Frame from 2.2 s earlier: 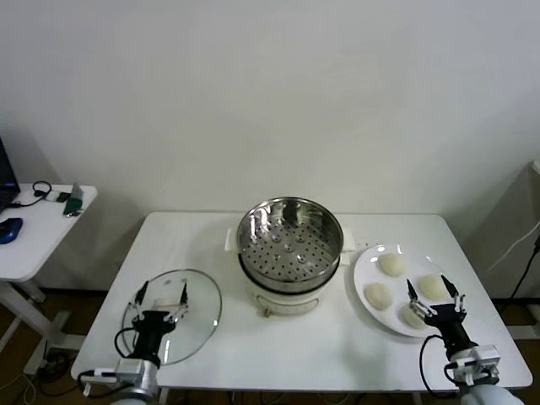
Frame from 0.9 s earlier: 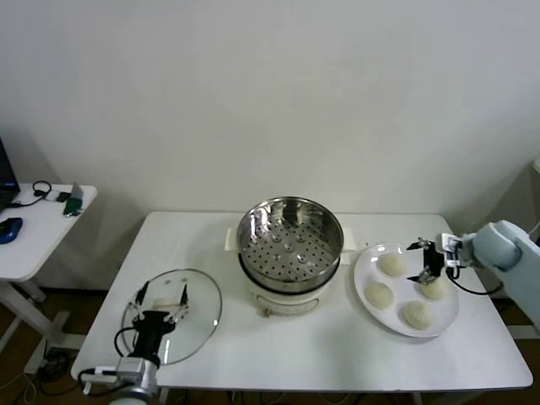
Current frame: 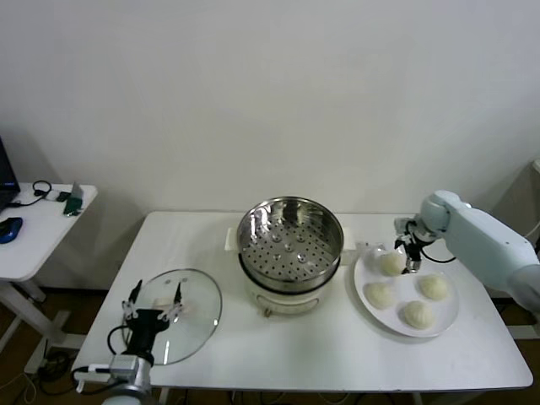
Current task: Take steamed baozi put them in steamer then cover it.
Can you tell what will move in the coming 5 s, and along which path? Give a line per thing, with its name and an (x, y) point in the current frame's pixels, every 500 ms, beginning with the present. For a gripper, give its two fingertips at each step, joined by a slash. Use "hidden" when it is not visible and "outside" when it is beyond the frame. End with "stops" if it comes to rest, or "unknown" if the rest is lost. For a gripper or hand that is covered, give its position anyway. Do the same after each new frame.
white baozi: (392, 264) (390, 263) (390, 262) (384, 235) (347, 212) (315, 198) (302, 215) (289, 231) stops
robot's left gripper: (141, 280)/(179, 283) (138, 280)/(175, 283) (136, 281)/(174, 284) (134, 282)/(172, 284) stops
robot's right gripper: (396, 249)/(402, 274) (392, 252)/(398, 274) (392, 252)/(399, 272) (379, 222)/(389, 242) (342, 178)/(361, 195) (298, 198)/(323, 207) (279, 223)/(303, 228) (278, 226)/(306, 231) (280, 217)/(309, 224) (330, 197)/(354, 221) (392, 244)/(406, 274)

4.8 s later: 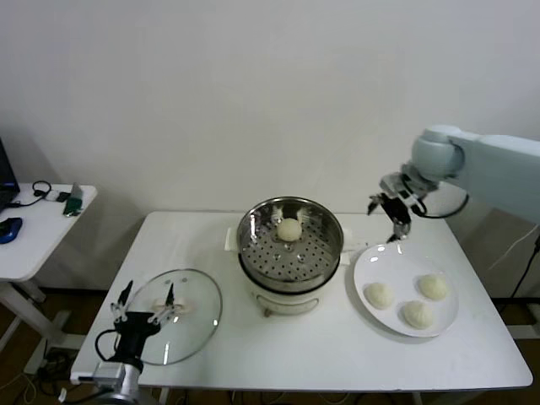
white baozi: (379, 295) (379, 295) (379, 295) (378, 295) (379, 288) (377, 268) (341, 226) (297, 221) (271, 243) (265, 251) (264, 252)
robot's left gripper: (132, 281)/(171, 283) (131, 284)/(170, 286) (128, 289)/(167, 291) (127, 289)/(167, 291) (126, 289)/(166, 291) (129, 289)/(168, 290) (136, 291)/(175, 293) (134, 290)/(173, 292) stops
robot's right gripper: (376, 220)/(393, 249) (393, 269)/(405, 299) (382, 278)/(390, 307) (376, 282)/(383, 308) (376, 283)/(383, 306) (381, 252)/(386, 275) (349, 203)/(352, 227) (290, 209)/(294, 233) (268, 234)/(273, 257) (266, 236)/(273, 263) (307, 218)/(317, 246)

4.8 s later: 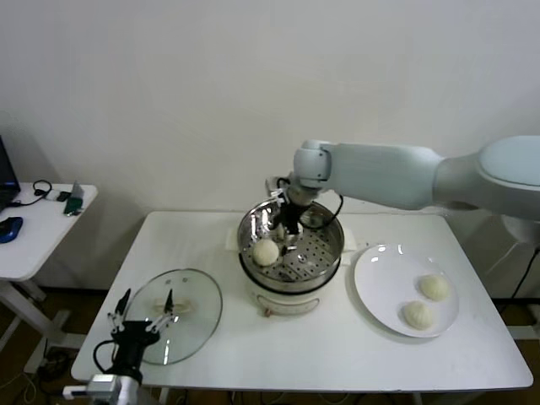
white baozi: (418, 314) (418, 314) (418, 314) (418, 314) (416, 314) (404, 287) (391, 258) (379, 230) (353, 240) (325, 253) (298, 266)
robot's right gripper: (279, 228)/(286, 255) (348, 226)/(359, 255) (401, 270)/(415, 301) (419, 297)/(432, 328) (411, 298)/(424, 328) (412, 299)/(424, 326) (405, 281)/(419, 307) (369, 221)/(393, 242) (308, 220)/(338, 231) (286, 256)/(317, 259) (282, 268)/(315, 269)

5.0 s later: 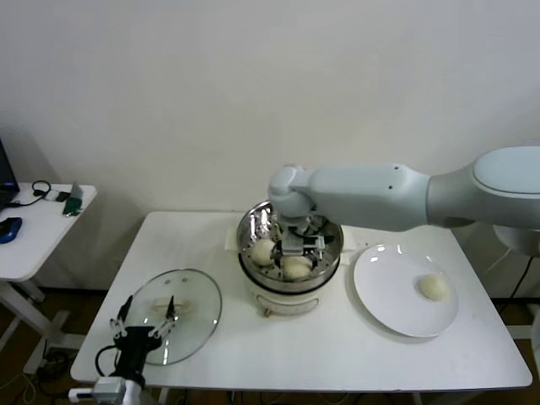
white baozi: (433, 287) (433, 287) (433, 287) (433, 287) (432, 286) (433, 286) (428, 278) (415, 258) (372, 225) (331, 211) (317, 227)
robot's right gripper: (282, 267)/(315, 269) (291, 242)/(324, 249) (350, 218)/(372, 243) (404, 251)/(417, 280) (427, 268)/(436, 297) (431, 274)/(440, 302) (430, 276)/(437, 298) (419, 255)/(423, 278) (374, 200)/(376, 223) (330, 201)/(333, 224) (316, 222)/(321, 245)

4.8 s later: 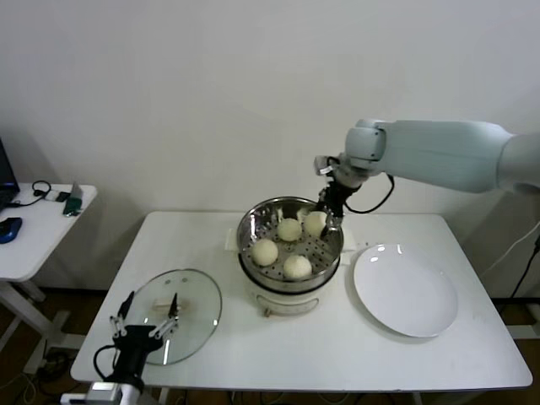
white baozi: (316, 224) (317, 232) (317, 240) (317, 246) stops
robot's left gripper: (133, 291)/(174, 293) (132, 293)/(173, 295) (132, 294)/(173, 295) (134, 289)/(175, 290) (134, 285)/(175, 286) (130, 278)/(171, 284) (131, 280)/(162, 297) (165, 291)/(177, 312) (175, 287)/(180, 308) (170, 280)/(174, 301) (167, 275)/(171, 292)
robot's right gripper: (319, 215)/(324, 238) (315, 230)/(321, 253) (320, 230)/(327, 256) (322, 216)/(327, 243) (316, 189)/(309, 218) (340, 183)/(319, 206) (389, 197)/(359, 211) (437, 240)/(403, 246) (454, 262)/(419, 264) (462, 271)/(427, 272) (465, 277)/(430, 278)

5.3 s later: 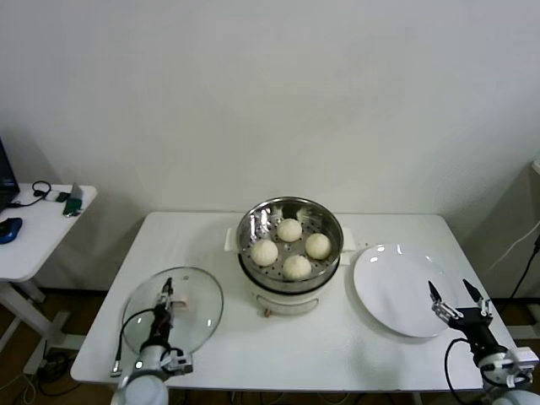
glass lid: (173, 313) (158, 295) (143, 276) (150, 249) (208, 236) (261, 230) (292, 233) (291, 238) stops
robot's left gripper: (171, 279)/(173, 290) (170, 280)/(170, 282) (142, 257)/(142, 259) (140, 216)/(142, 218) (202, 201)/(203, 203) (261, 195)/(262, 198) (289, 199)/(289, 202) (293, 205)/(293, 208) (291, 208)/(291, 210) (291, 205)/(291, 212) (284, 198)/(285, 220)
robot's right gripper: (465, 279)/(430, 280) (467, 280)/(431, 281) (463, 275)/(428, 277) (441, 267)/(408, 270) (432, 262)/(400, 266) (439, 265)/(406, 270) (445, 269)/(412, 273) stops

